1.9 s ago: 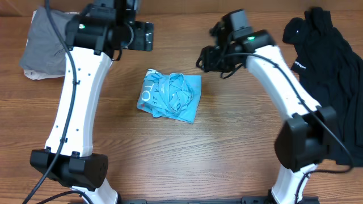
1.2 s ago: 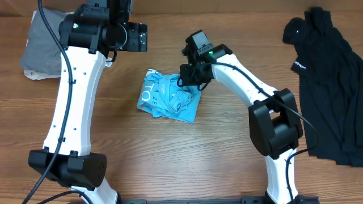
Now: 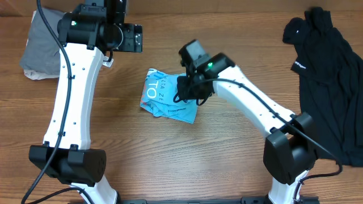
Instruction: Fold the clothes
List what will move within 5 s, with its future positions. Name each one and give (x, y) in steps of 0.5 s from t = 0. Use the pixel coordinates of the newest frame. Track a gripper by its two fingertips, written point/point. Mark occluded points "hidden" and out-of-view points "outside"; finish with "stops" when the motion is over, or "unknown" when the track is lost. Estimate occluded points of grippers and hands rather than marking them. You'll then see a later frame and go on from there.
blue printed T-shirt: (170, 96) (170, 96) (170, 96) (171, 97) (174, 99) (175, 99) (176, 99) (177, 99) (176, 98) (174, 97) (159, 86)
robot's left gripper: (112, 41)/(139, 41) (111, 42)/(138, 42) (111, 42)/(138, 42) (110, 43)/(138, 43) (109, 43)/(138, 44) (110, 43)/(138, 44) (176, 65)/(198, 74) (196, 99)/(214, 113) (186, 106)/(201, 119) (186, 106)/(190, 109) (166, 99)/(167, 100)
robot's right gripper: (180, 95)/(190, 95) (189, 94)/(196, 96) (187, 99)/(192, 100) (192, 109)/(192, 109) (200, 125)/(201, 125) (207, 109)/(215, 111) (276, 85)/(291, 96) stops

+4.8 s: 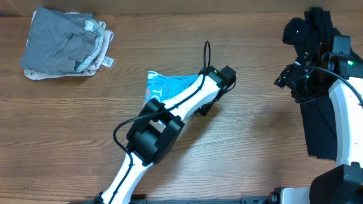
blue printed T-shirt: (172, 96) (139, 71) (118, 24) hidden (34, 2) (42, 22) (55, 37) (68, 45) (70, 45) (70, 43) (67, 43)
robot's left gripper: (184, 104)/(186, 105) (150, 69)/(152, 70) (118, 19)/(120, 20) outside (6, 10)/(9, 11) (20, 22)/(23, 22) (76, 47)/(79, 47) (79, 47)/(104, 54) (35, 23)/(68, 23) (44, 51)/(71, 49) (29, 46)/(58, 43)

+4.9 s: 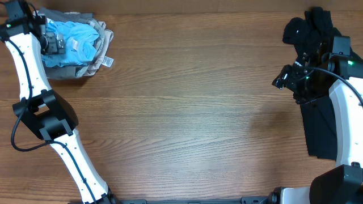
robot's left gripper: (32, 51)/(60, 48) (39, 14)/(71, 13) (73, 9)/(103, 8) stops
robot's right gripper: (273, 83)/(294, 96) (287, 62)/(317, 75) (317, 71)/(359, 82) (323, 87)/outside (325, 70)/outside (283, 104)/(318, 100) (269, 113)/(300, 111) (266, 114)/(296, 114) stops

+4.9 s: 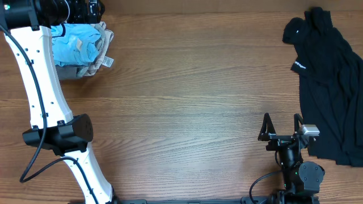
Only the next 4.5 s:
robot's left gripper: (74, 9)/(104, 8) (74, 9)/(104, 8) (59, 26)/(95, 26) (85, 59)/(122, 67) (99, 102)/(132, 110) (93, 111)/(127, 116) (101, 118)/(131, 121) stops

